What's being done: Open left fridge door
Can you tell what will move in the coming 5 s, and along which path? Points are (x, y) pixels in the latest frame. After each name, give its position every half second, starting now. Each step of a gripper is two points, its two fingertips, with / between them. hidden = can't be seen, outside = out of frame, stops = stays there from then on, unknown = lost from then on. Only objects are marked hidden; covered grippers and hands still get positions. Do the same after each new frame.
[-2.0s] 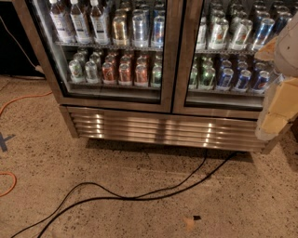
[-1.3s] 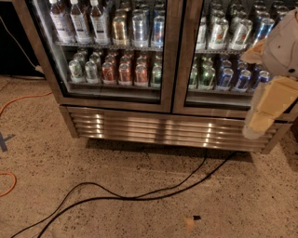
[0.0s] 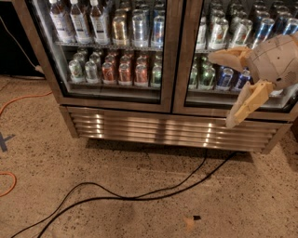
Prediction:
glass fridge door with steel frame: (104, 51) (104, 51) (104, 51) (104, 51) (104, 51) (104, 51) (104, 51) (104, 51) (104, 51) (133, 54) (124, 57)
robot gripper: (209, 57)/(229, 127) (188, 57)/(218, 124) (181, 57)/(213, 123) (181, 57)/(211, 121) (181, 56)/(208, 119) (183, 41)/(211, 109) (184, 26)/(214, 99) (181, 28)/(211, 99) (177, 30)/(209, 99) stops

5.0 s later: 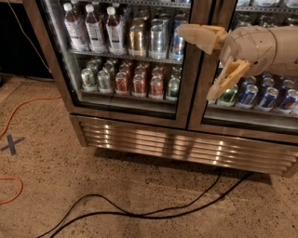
glass fridge door with steel frame: (124, 57) (109, 62) (94, 67) (97, 72) (108, 74) (79, 81) (79, 81) (79, 81) (79, 81) (79, 82) (80, 84)
robot gripper: (177, 30)/(209, 99) (177, 31)/(209, 99) (178, 30)/(210, 99) (179, 30)/(210, 99) (178, 31)/(209, 99) (171, 24)/(199, 90) (163, 18)/(188, 79) (161, 20)/(184, 75) (159, 23)/(180, 73) (158, 26)/(177, 72) (158, 33)/(178, 75)

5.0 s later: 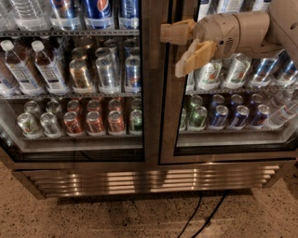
glass fridge door with steel frame: (80, 84) (80, 84) (80, 84) (81, 84) (81, 84) (81, 80) (87, 77) (92, 73) (90, 71) (89, 69) (85, 69)
robot gripper: (158, 33)/(178, 75) (158, 33)/(171, 71) (158, 35)/(166, 64) (157, 38)/(160, 56) (157, 40)/(155, 48) (156, 40)/(154, 48) (156, 44)/(154, 52) (156, 46)/(155, 54) (156, 46)/(154, 53) stops

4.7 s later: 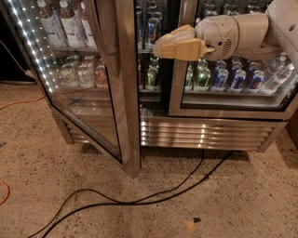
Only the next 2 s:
glass fridge door with steel frame: (88, 68) (84, 69) (73, 77) (59, 89) (45, 100)
robot gripper: (156, 45)/(154, 52) (155, 44)/(153, 51) (153, 42)/(155, 54) (152, 40)/(158, 58) (150, 37)/(160, 62)

